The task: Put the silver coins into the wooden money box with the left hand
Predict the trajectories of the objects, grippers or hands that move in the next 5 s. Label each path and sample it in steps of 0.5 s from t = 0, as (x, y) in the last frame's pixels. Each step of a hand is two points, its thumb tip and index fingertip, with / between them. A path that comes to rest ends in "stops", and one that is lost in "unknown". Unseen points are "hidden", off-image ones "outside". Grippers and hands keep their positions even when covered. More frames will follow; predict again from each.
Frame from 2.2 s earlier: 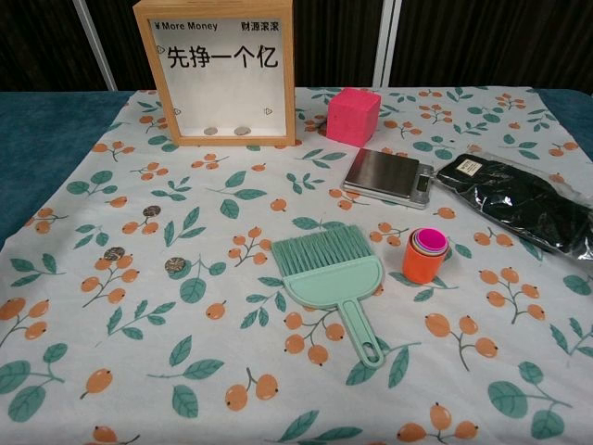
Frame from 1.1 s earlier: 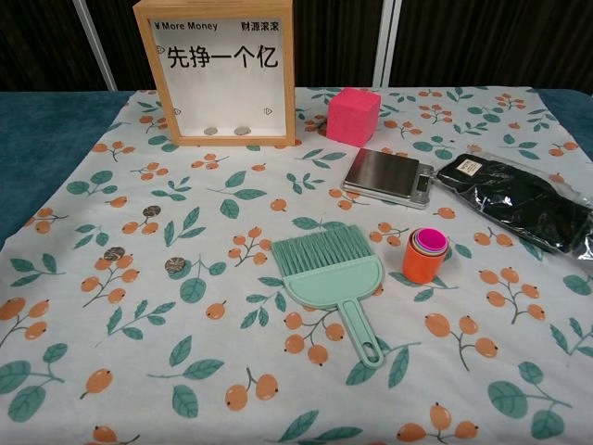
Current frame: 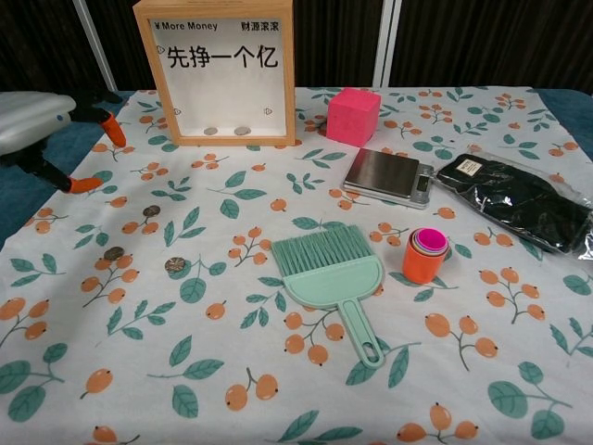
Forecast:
silver coin: (151, 211) (151, 211) (151, 211) (151, 211) (149, 212) (139, 215) (135, 206) (139, 150) hidden hidden hidden
left robot hand: (101, 182)/(122, 146) (138, 209)/(151, 185) (148, 218)/(158, 197) (149, 223)/(159, 205) (149, 223)/(155, 211) (145, 219)/(143, 213) (142, 210)/(138, 205) (145, 154)/(141, 149) outside outside outside

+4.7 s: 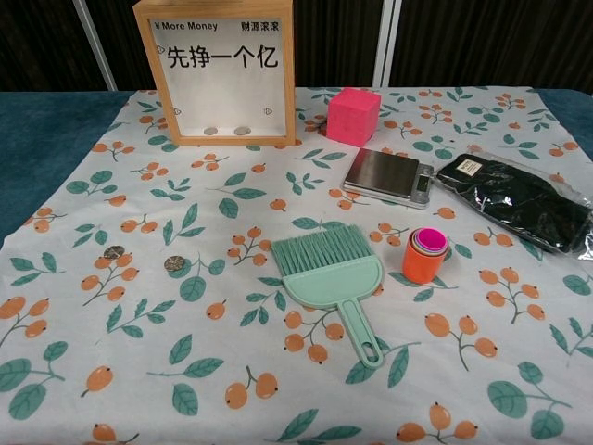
left robot hand: outside outside outside (220, 0)/(217, 0) (225, 0)/(222, 0) outside outside (37, 163)/(69, 108) (75, 216)/(126, 156) (100, 253)/(153, 197) (110, 259)/(157, 208)

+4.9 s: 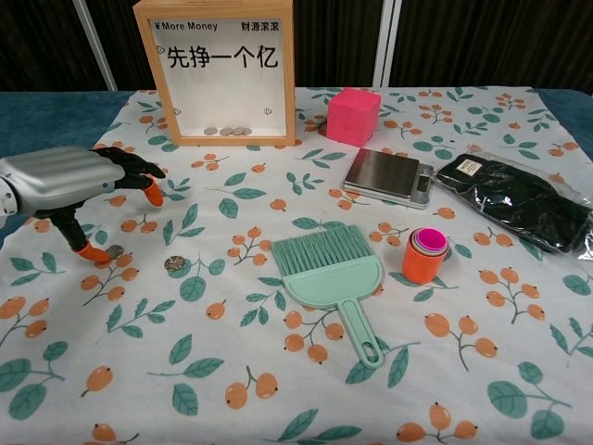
silver coin: (113, 252) (112, 252) (111, 250) (111, 245) (113, 198) hidden hidden hidden hidden hidden (233, 131)
left robot hand: (109, 259)/(159, 205) (110, 260)/(145, 219) (112, 256)/(129, 233) (113, 248)/(114, 243) (116, 202)/(116, 197) outside outside outside outside (229, 0)/(227, 0) (231, 0)/(230, 0)

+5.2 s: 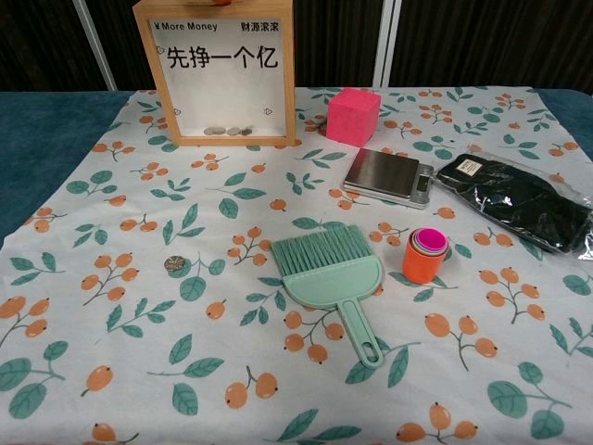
left robot hand: (231, 0)/(232, 0) outside (120, 119)/(136, 76) (187, 214)/(225, 168) (185, 250)/(227, 207) (173, 265)/(212, 225) (172, 267)/(209, 226) (171, 267)/(209, 226) (172, 268)/(209, 228) (173, 269)/(208, 235) (175, 270)/(204, 244)

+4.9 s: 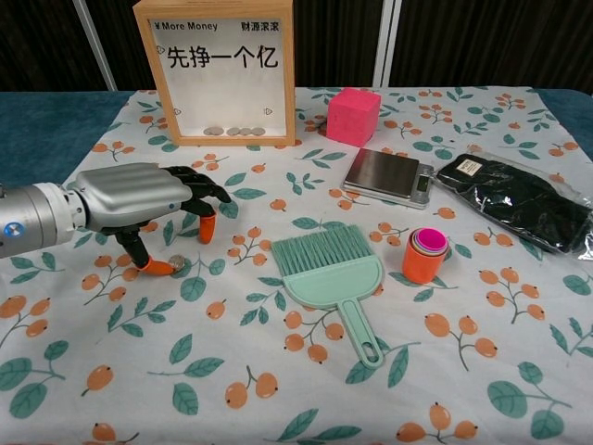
silver coin: (176, 263) (179, 262) (176, 260) (176, 213) (186, 68) hidden hidden hidden hidden hidden hidden
left robot hand: (174, 270)/(205, 243) (178, 269)/(195, 253) (177, 265)/(179, 258) (181, 218)/(179, 211) (194, 76)/(190, 67) outside outside outside outside outside (213, 0)/(212, 0)

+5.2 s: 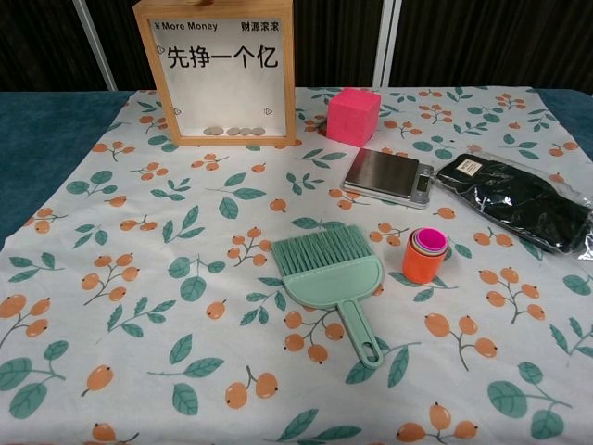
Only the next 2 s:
silver coin: hidden (223, 70) (221, 131) stops

